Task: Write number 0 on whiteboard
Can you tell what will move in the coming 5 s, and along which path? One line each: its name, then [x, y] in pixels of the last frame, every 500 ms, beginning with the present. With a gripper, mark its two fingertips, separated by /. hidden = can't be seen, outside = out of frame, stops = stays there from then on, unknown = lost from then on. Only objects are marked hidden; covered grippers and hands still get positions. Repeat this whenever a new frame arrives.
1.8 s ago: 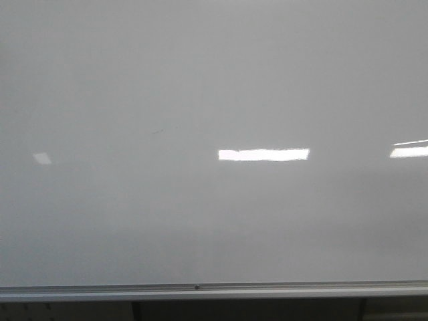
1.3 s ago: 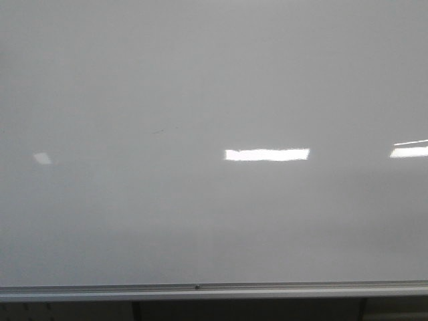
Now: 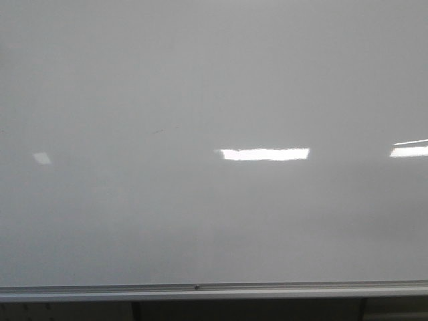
white marker wrapped in tape: hidden hidden hidden hidden hidden hidden hidden hidden [61, 117] [141, 162] [203, 187]
robot's left gripper: outside outside outside outside outside outside outside outside [33, 159]/[41, 161] [149, 279]/[154, 284] [162, 288]/[165, 293]
robot's right gripper: outside outside outside outside outside outside outside outside outside outside outside/[393, 47]

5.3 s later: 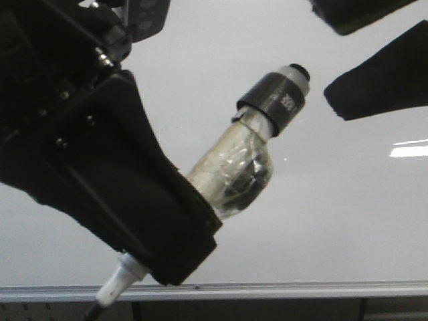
white marker wrapped in tape: [205, 187] [205, 187] [207, 188] [257, 223] [359, 201] [376, 70] [347, 7] [319, 5] [310, 5] [312, 5] [326, 10]
robot's left gripper: [164, 286]/[168, 291] [165, 285]/[169, 290] [165, 285]/[169, 291] [160, 275]/[180, 307] [162, 278]/[176, 301] [168, 287]/[168, 287] stops
robot's right gripper: [344, 3]/[358, 75] [264, 58]/[289, 108] [271, 68]/[281, 91] [278, 78]/[287, 101] [396, 112]/[409, 114] [375, 2]/[392, 3] outside outside outside outside outside

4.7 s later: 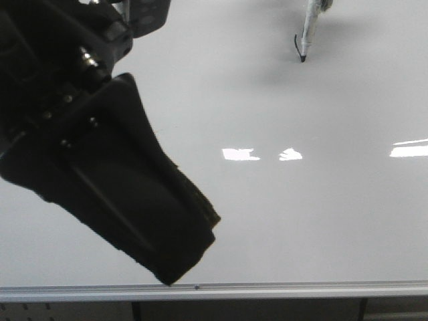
white marker wrapped in tape: [315, 8] [335, 12] [365, 7] [354, 4] [328, 3] [313, 3] [298, 4] [299, 3] [325, 30] [288, 30] [290, 32]
robot's left gripper: [168, 286]/[168, 286] [168, 286]/[168, 286] [168, 286]/[168, 286] [168, 286]/[168, 286] [168, 286]/[168, 286] [168, 286]/[168, 286] [168, 286]/[168, 286] [169, 286]/[169, 286] [197, 245]/[228, 252] [275, 149]/[320, 123] [293, 133]/[304, 126]

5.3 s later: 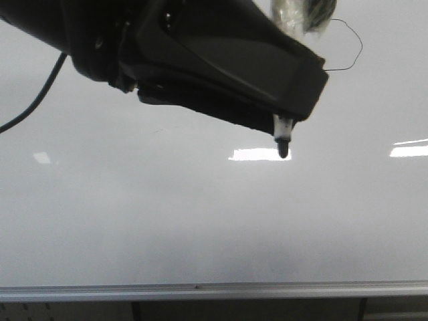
white marker wrapped in tape: [292, 33] [294, 45] [181, 99] hidden hidden hidden hidden hidden hidden hidden hidden
robot's left gripper: [293, 133]/[303, 126] [280, 153]/[288, 150] [96, 172]/[102, 172] outside outside outside outside outside outside outside outside

